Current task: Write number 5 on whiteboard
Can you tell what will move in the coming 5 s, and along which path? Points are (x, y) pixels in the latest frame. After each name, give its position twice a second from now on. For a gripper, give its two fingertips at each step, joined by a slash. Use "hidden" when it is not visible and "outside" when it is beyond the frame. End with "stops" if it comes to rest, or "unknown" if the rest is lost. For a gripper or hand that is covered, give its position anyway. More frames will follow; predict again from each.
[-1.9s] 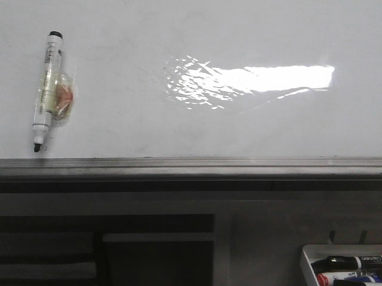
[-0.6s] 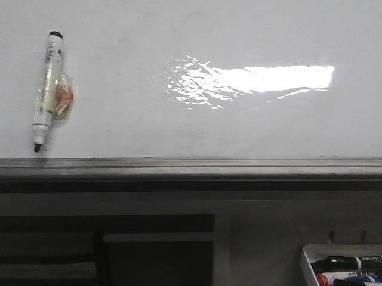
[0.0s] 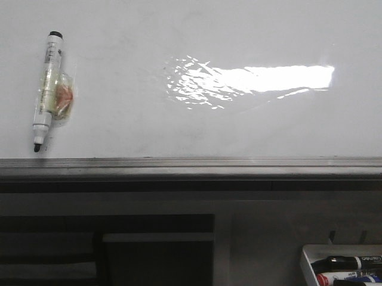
white marker with taped red magnet: (48, 91) (48, 91) (48, 91) (48, 91) (48, 91) (48, 91) (48, 91) (48, 91) (48, 91) (62, 88) (68, 81)
left gripper: outside outside outside outside outside outside outside outside (73, 120)/(37, 117) (74, 123)/(50, 114) (72, 121)/(56, 113)

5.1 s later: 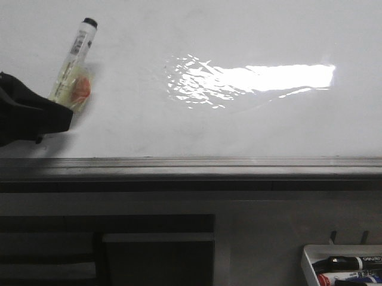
white marker with taped red magnet: (68, 80) (121, 55) (124, 65) (127, 75) (134, 91) (151, 69) (161, 11) (153, 20) (146, 60) (152, 44) (161, 23)
left gripper: (71, 120)/(57, 113) (108, 108)/(93, 83) (110, 118)/(94, 91) (112, 128)/(96, 98) (115, 129)/(98, 82) (85, 83)/(63, 31) (23, 20)/(4, 0) (4, 13)/(0, 0) outside outside outside
right gripper: outside outside outside outside (123, 72)/(152, 76) (142, 50)/(170, 51) (158, 0)/(183, 0) (148, 13)/(172, 14) (139, 44)/(164, 48) (147, 25)/(171, 31) (157, 3)/(181, 9)

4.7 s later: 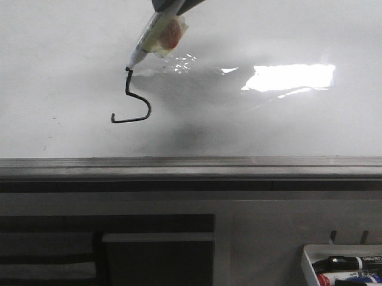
white marker with taped red magnet: (159, 23) (162, 23) (165, 23) (134, 48) (138, 58) (111, 63) (84, 69) (57, 74) stops
left gripper: outside outside (11, 0)/(0, 0) (106, 93)/(83, 49) (133, 108)/(115, 85) (113, 106)/(94, 73) (94, 103)/(74, 60) (74, 100)/(54, 48) (65, 84)/(39, 29) outside outside
right gripper: (154, 4)/(178, 11) (159, 2)/(183, 8) (164, 0)/(187, 5) (122, 23)/(154, 29) (124, 33)/(156, 38) outside outside outside outside outside outside

